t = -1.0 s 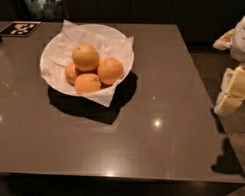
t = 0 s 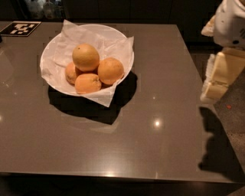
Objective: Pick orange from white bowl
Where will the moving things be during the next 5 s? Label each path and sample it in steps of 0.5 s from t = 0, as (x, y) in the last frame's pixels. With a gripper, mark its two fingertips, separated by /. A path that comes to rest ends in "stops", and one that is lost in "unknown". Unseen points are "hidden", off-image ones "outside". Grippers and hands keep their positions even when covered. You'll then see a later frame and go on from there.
robot gripper: (205, 100)/(202, 33) (187, 92)/(184, 27) (170, 83)/(166, 21) (144, 75)/(142, 16) (103, 65)/(105, 13) (93, 61)/(95, 16) (84, 59)/(88, 22) (79, 59)/(85, 28) (79, 60)/(85, 32) (78, 63)/(84, 36) (81, 65)/(85, 39)

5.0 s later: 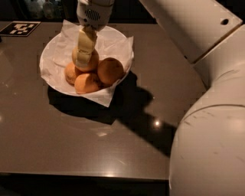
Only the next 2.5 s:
yellowish orange: (86, 57) (86, 57) (85, 57) (85, 57) (83, 54) (81, 50)
robot gripper: (81, 65)/(85, 39) (83, 70)/(87, 43) (85, 71)/(87, 48) (86, 70)/(87, 51) (85, 67)/(86, 48) (83, 64)/(85, 44)

